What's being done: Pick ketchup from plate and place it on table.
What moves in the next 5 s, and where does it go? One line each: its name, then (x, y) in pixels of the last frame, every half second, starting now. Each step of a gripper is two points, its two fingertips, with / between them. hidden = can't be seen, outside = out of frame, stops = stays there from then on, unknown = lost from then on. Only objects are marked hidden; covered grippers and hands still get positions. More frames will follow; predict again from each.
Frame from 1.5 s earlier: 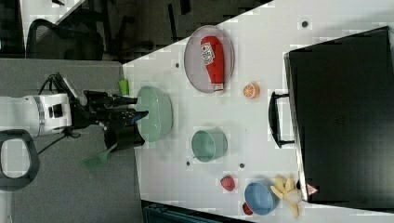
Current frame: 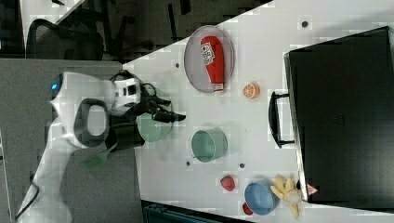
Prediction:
red ketchup bottle: (213, 62) (213, 62) (213, 62) (213, 61) (213, 60) (212, 59) (189, 64) (165, 69) (180, 89) (204, 112) (220, 123)
black robot gripper: (171, 102)/(186, 117) (192, 91)/(198, 94) (208, 80)/(213, 83) (213, 74)/(218, 76) (217, 68)/(222, 69) (220, 62)/(225, 62) (198, 67)/(203, 68) (176, 72)/(181, 73) (190, 93)/(196, 95) (213, 117)/(219, 119) (218, 121)/(223, 124)

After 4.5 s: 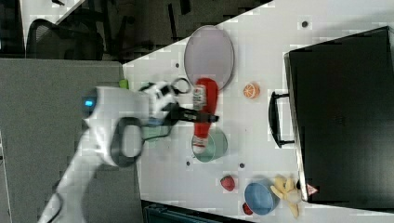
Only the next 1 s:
red ketchup bottle: (204, 111) (219, 123) (235, 134)
black robot gripper: (213, 117)/(219, 119) (217, 121)/(223, 124) (222, 125)/(228, 128)

